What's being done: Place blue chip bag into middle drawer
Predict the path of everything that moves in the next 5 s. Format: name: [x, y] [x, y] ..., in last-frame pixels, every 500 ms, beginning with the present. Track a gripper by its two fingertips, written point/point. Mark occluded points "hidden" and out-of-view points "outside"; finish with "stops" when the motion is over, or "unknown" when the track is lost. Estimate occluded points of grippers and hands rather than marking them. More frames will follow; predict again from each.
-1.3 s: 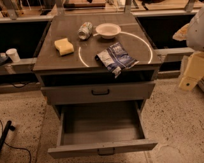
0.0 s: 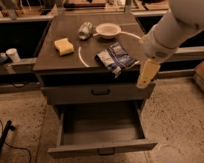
blue chip bag: [117, 59] [117, 59] [116, 58] [116, 59] [120, 66] [124, 72] [122, 83] [119, 93] [121, 100] [121, 104] [118, 107]
robot gripper with yellow fingers: [140, 41]/[140, 87] [128, 47]/[128, 86] [120, 55]/[120, 80] [118, 62]/[117, 73] [124, 64]/[124, 74] [131, 66]/[130, 75] [129, 75]/[128, 83] [124, 85]/[123, 92] [125, 92]/[123, 99] [123, 97]/[122, 103] [119, 102]/[117, 107]

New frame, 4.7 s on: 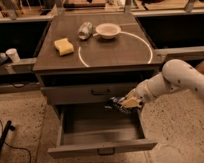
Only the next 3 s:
blue chip bag: [121, 105] [116, 109] [113, 113] [109, 117] [109, 118] [109, 121] [109, 131]
robot gripper with yellow fingers: [123, 99]/[121, 104] [117, 104]/[116, 108] [114, 109]/[113, 113] [111, 113]/[110, 117] [110, 114]/[110, 118] [111, 111]/[110, 121] [114, 104]/[112, 129]

